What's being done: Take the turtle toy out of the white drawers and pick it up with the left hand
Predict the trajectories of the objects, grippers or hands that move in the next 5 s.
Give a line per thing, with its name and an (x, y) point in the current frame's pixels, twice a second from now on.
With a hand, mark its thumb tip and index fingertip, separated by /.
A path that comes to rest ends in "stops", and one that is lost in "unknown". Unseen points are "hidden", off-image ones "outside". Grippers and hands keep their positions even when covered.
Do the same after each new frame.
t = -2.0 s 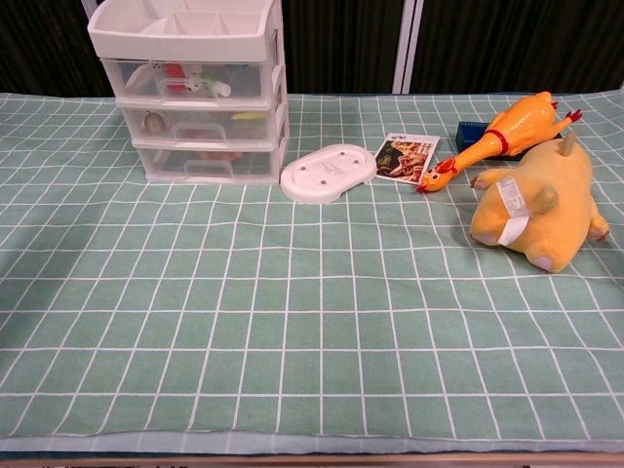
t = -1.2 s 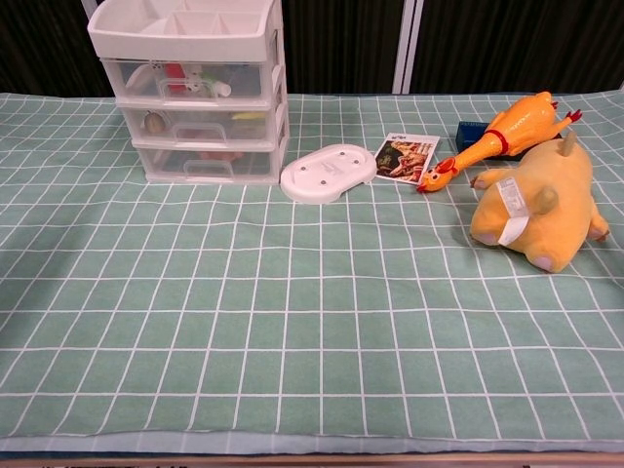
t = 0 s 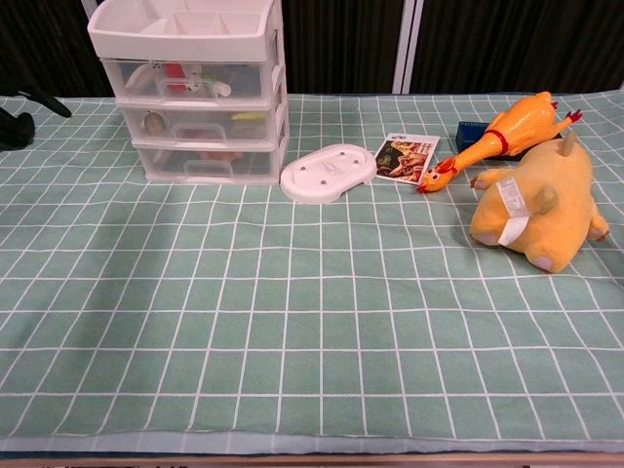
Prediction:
clear plastic drawer: (213, 150) (213, 150) (213, 150) (213, 150) (213, 150) (213, 150) (215, 148) (215, 149) (220, 155) (221, 160) (221, 160)
white oval plastic base: (329, 174) (329, 174) (329, 174) (329, 174) (329, 174) (329, 174) (331, 174) (331, 174) (340, 175) stops
left robot hand: (25, 119)/(69, 115) (118, 163)/(137, 146) (174, 176)/(184, 165) (194, 179)/(208, 171) (202, 179)/(217, 171) (210, 179)/(228, 175) (216, 177)/(235, 175) (216, 180)/(236, 176) (223, 190)/(247, 185) (220, 198)/(244, 193) (208, 180)/(231, 170)

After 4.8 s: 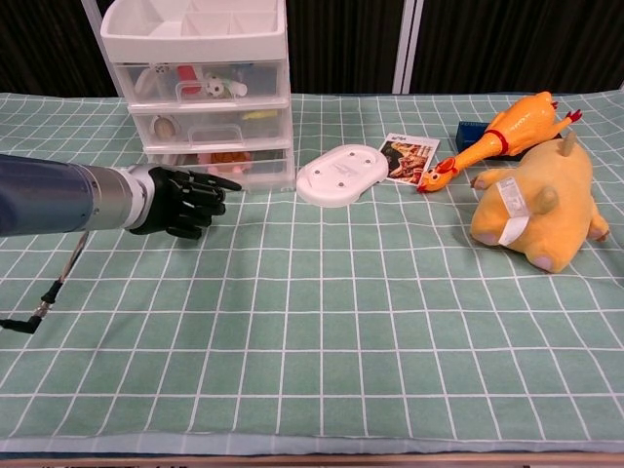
pink turtle toy with brown shell: (225, 160) (225, 160) (225, 160) (222, 169) (216, 183) (211, 196) stops
clear plastic drawer: (221, 160) (221, 160) (221, 160) (219, 170) (214, 184) (208, 197) (206, 202) stops
left robot hand: (218, 195)/(240, 188) (193, 157)/(216, 143) (171, 169)/(193, 161) (155, 177)/(180, 177) (136, 190)/(165, 195) (128, 206)/(156, 203) (137, 205)/(156, 172) (148, 178)/(163, 140) (163, 189)/(173, 160) (179, 204)/(192, 177) (185, 210)/(202, 184)

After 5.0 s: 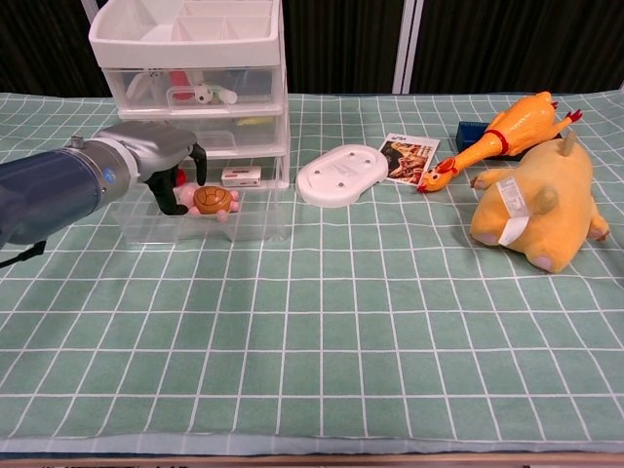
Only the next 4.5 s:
pink turtle toy with brown shell: (210, 200) (210, 201) (211, 206) (212, 206) (218, 182) (191, 196) (167, 252) (164, 289) stops
left robot hand: (185, 210)/(202, 184) (189, 209)/(203, 188) (192, 212)/(203, 195) (195, 210)/(202, 194) (200, 185)/(208, 167) (168, 197)/(180, 177) (140, 253)/(159, 228) (119, 266)/(150, 209) (89, 216)/(134, 105) outside

